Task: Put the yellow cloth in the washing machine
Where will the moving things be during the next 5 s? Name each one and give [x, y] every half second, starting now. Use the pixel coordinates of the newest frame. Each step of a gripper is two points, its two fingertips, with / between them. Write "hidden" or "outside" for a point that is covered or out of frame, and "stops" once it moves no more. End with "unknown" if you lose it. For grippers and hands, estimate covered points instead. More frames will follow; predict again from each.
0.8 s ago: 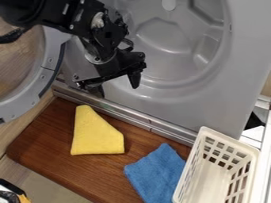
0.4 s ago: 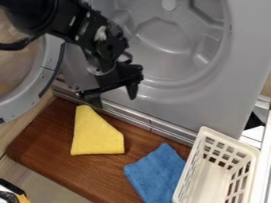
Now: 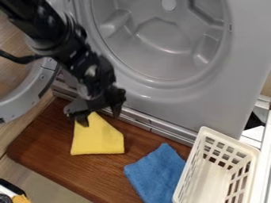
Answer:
yellow cloth: [94, 134] [94, 134] [97, 134] [97, 132] [102, 124] [117, 107] [133, 89] [150, 71] [159, 60] [158, 60] [157, 60]
black robot gripper: [86, 126]/[116, 117] [86, 140]/[112, 132] [94, 141]/[112, 135] [98, 138]/[109, 134] [102, 127]/[111, 124] [117, 109]/[127, 106] [133, 92]/[144, 88] [150, 74]/[160, 70] [157, 64]/[173, 58] [150, 65]/[177, 56] [142, 62]/[172, 52]

